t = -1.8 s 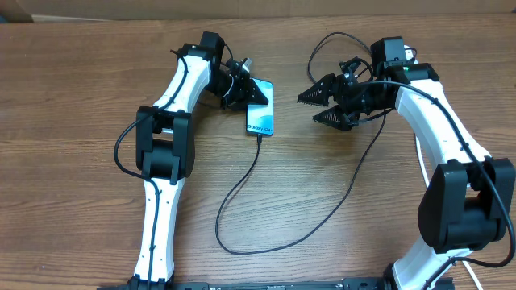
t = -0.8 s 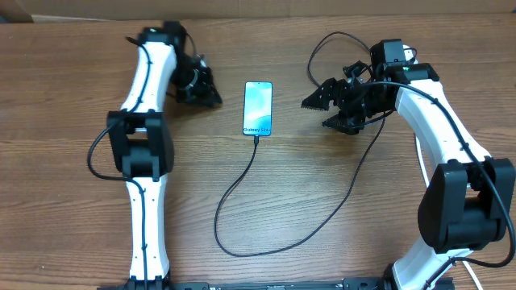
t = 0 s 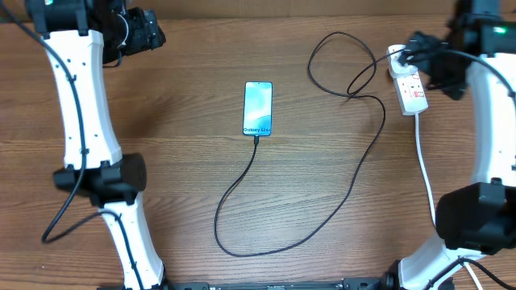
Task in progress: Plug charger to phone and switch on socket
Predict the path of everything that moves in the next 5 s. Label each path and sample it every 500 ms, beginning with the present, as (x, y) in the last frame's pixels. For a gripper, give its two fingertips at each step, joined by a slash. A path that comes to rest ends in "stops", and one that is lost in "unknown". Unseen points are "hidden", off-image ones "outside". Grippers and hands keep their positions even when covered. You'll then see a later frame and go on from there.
robot's left gripper: (129, 54)/(162, 42) (111, 105)/(149, 90) (114, 131)/(158, 113) stops
robot's right gripper: (407, 61)/(443, 85) (447, 51)/(481, 80) (452, 40)/(483, 69) (429, 70)/(460, 92) (425, 72)/(455, 92) (419, 77)/(448, 97) (420, 75)/(448, 95) (419, 75)/(448, 96) (418, 77)/(446, 97) (418, 77)/(445, 98) (415, 78)/(442, 99)

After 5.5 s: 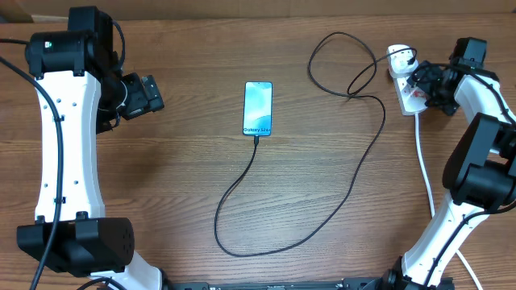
robot's right gripper: (412, 80)/(439, 101) (447, 45)/(480, 72) (467, 37)/(501, 68) (435, 60)/(463, 85) (427, 70)/(454, 93) (418, 75)/(444, 98) (418, 76)/(443, 98) (416, 77)/(442, 100) (416, 77)/(441, 100) (415, 78)/(440, 101) (416, 74)/(443, 96)

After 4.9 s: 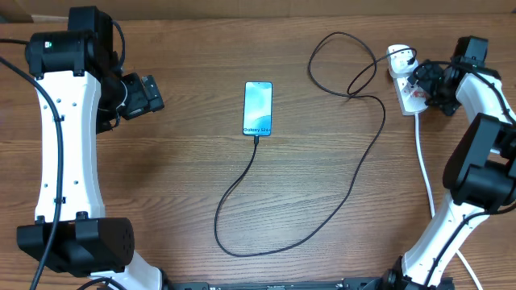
robot's right gripper: (414, 78)/(440, 100) (458, 41)/(492, 70) (460, 90)/(496, 127) (448, 137)/(484, 173) (423, 165)/(458, 202) (421, 166)/(455, 202) (411, 149)/(448, 177) (383, 137)/(423, 145) (374, 161)/(416, 156) (365, 166)/(406, 155) (360, 166)/(401, 156)

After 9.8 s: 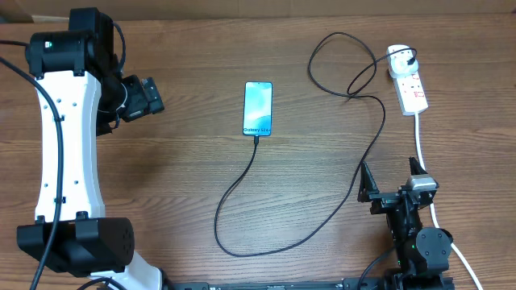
robot's left gripper: (114, 131)/(157, 113) (125, 133)/(167, 114) (132, 157)/(175, 146) (129, 173)/(174, 167) (133, 177)/(180, 178) (132, 182)/(181, 189) (139, 158)/(187, 171) (133, 155)/(183, 165) (105, 166)/(154, 159) (104, 169)/(147, 157) (115, 175)/(159, 166)

